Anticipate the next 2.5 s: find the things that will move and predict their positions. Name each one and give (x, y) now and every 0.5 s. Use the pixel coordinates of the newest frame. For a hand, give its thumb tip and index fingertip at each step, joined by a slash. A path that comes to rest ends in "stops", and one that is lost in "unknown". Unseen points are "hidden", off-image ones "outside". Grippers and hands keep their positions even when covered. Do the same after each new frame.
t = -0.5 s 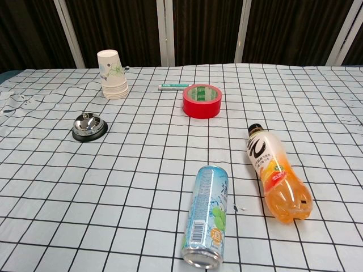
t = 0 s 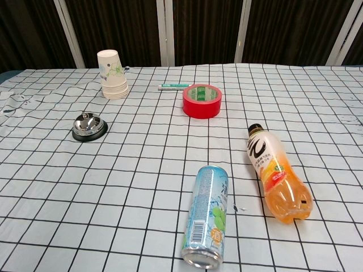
robot hand: outside outside outside (50, 103)/(78, 84) (85, 123)/(109, 106) (90, 131)/(114, 116)

